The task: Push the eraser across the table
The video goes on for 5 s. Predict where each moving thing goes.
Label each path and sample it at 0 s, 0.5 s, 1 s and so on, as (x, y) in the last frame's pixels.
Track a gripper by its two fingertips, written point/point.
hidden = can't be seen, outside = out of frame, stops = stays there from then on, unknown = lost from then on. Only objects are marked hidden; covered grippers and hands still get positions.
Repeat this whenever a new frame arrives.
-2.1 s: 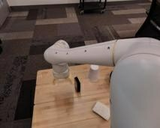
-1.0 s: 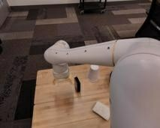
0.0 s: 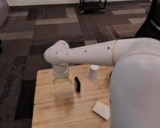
robot's right gripper: (57, 84)/(72, 82) (57, 84)/(72, 82) (57, 84)/(72, 82) (57, 84)/(72, 82) (57, 84)/(72, 82) (56, 84)/(71, 82) (54, 89)/(70, 86) (60, 96)/(75, 93) (70, 99)/(85, 96) (70, 99)/(86, 96) (71, 98)/(86, 95)

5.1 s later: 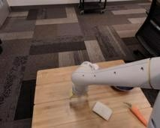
black eraser: hidden (74, 82) (70, 78) (69, 76) stops
robot's right gripper: (72, 97)/(86, 94) (73, 91)/(86, 87) (74, 69)/(85, 64) (67, 72)/(78, 65) (65, 75)/(77, 70) (65, 75)/(77, 70) (62, 77)/(75, 73) (61, 81)/(75, 77) (63, 83)/(76, 80) (63, 82)/(75, 79) (64, 81)/(77, 79)

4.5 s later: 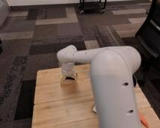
black eraser: (69, 76) (69, 76) (69, 75) (69, 75) (69, 75) hidden hidden hidden (70, 70) stops
robot's right gripper: (63, 82)/(75, 79) (64, 81)/(77, 79) (64, 80)/(76, 78) (66, 81)/(78, 78) (65, 80)/(77, 77) (68, 64)/(78, 59) (61, 61)/(72, 55) (62, 67)/(74, 61) (64, 71)/(75, 66) (64, 72)/(75, 66) (67, 72)/(79, 67)

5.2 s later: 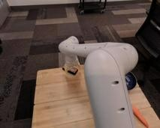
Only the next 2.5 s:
black eraser: (70, 70) (70, 70) (70, 70) (70, 70) (71, 68) (74, 64)
robot's right gripper: (68, 72)/(80, 68) (69, 74)/(81, 70) (69, 75)/(81, 71) (70, 73)/(81, 69) (71, 71)/(82, 67) (73, 66)/(84, 62)

